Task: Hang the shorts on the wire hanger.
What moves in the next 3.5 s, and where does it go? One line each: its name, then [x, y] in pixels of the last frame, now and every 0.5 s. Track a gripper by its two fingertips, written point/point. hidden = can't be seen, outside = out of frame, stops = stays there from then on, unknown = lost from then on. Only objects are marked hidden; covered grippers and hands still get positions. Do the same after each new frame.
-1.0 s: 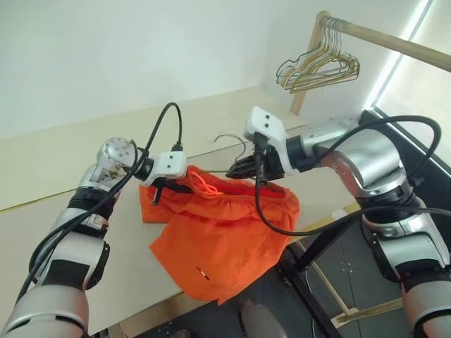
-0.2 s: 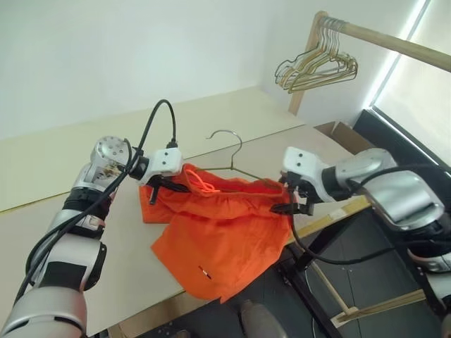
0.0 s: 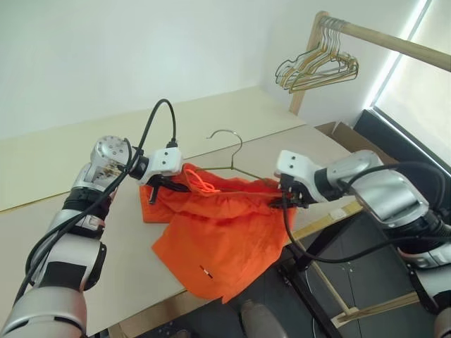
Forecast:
orange shorts: [221, 227] [224, 222] [245, 213] [325, 183] [387, 179] [390, 198] [394, 215] [394, 219]
wire hanger: [231, 173] [238, 162] [283, 151] hidden hidden hidden hidden hidden
left gripper: [190, 191]/[190, 187] [191, 189]/[188, 164] [205, 134]/[195, 104] [241, 92]/[224, 70] [257, 95]/[239, 75] [253, 104]/[235, 82] [250, 109]/[232, 86] [246, 111]/[228, 87]
right gripper: [268, 205]/[270, 199] [271, 206]/[273, 202] [294, 205]/[297, 203] [357, 187]/[360, 184] [405, 174]/[408, 171] [427, 185]/[430, 182] outside outside

